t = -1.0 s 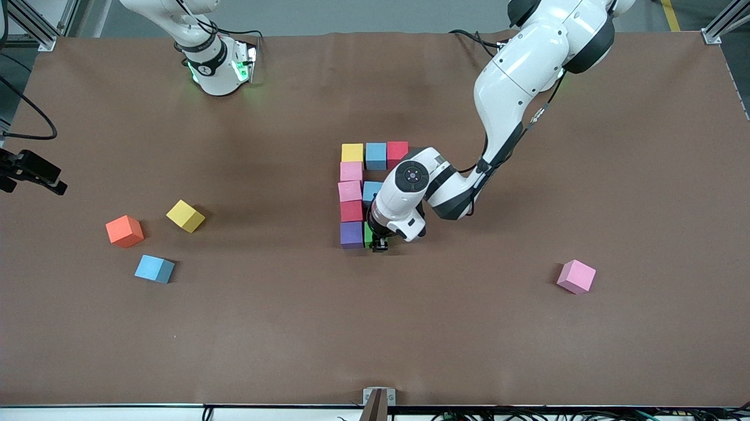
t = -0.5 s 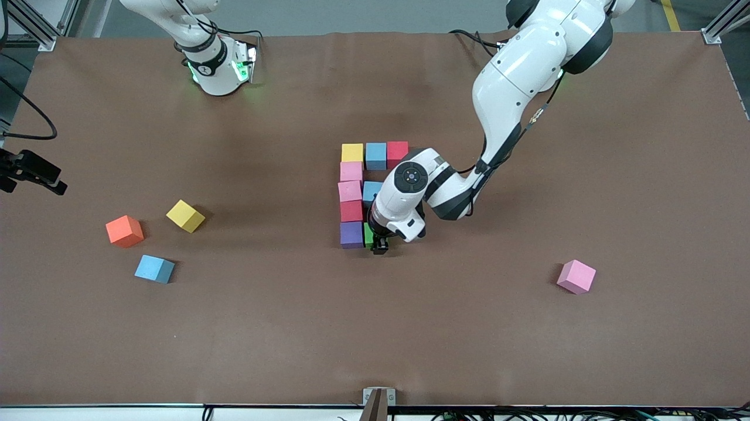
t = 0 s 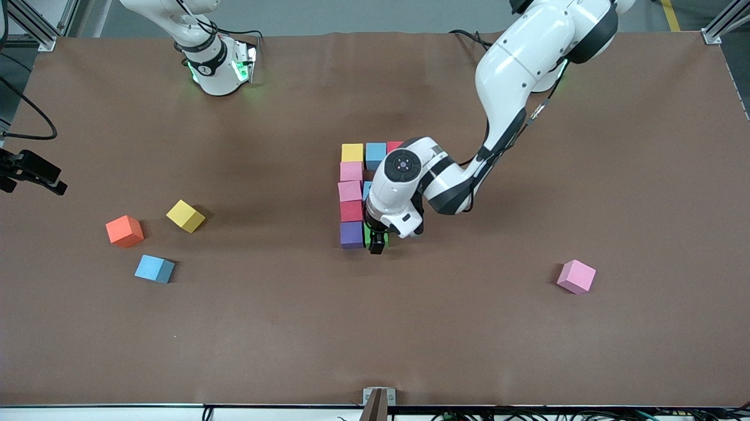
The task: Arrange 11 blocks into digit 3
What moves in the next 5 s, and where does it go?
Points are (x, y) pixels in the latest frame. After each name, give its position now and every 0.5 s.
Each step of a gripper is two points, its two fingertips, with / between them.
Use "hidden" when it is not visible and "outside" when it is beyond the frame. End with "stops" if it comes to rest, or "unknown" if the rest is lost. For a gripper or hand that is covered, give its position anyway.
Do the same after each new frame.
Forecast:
pink block: (577, 277) (577, 277) (577, 277) (577, 277) (577, 277) (577, 277) (574, 275) (512, 273) (445, 254) (426, 243) (412, 238)
robot's left gripper: (372, 249)/(372, 220) (400, 250)/(407, 218) (482, 269)/(501, 240) (552, 280)/(574, 255) (578, 284)/(596, 258) (581, 294)/(596, 269) (573, 289)/(584, 271) (511, 287)/(517, 269) (447, 265)/(449, 246) (430, 255)/(430, 236) (410, 245)/(410, 226)
robot's right gripper: (15, 189)/(63, 191) (16, 189)/(63, 191) (22, 190)/(70, 191) (36, 186)/(82, 186) (35, 186)/(82, 186) (36, 187)/(83, 187) (36, 188)/(83, 189) (34, 189)/(81, 189) (33, 189)/(80, 189) (25, 189)/(73, 191) (19, 189)/(68, 190)

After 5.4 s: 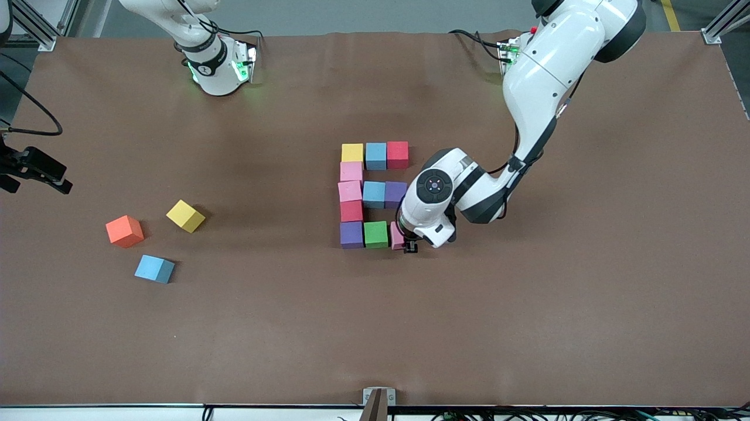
robot's left gripper: (406, 246)/(405, 227) (399, 242)/(398, 223) (398, 242)/(398, 224) (398, 247)/(399, 221) (395, 250)/(396, 220) (418, 249)/(422, 216) (489, 254)/(506, 220) (569, 240)/(600, 214) (619, 197)/(664, 183) (636, 157)/(687, 153) (607, 136)/(656, 137)

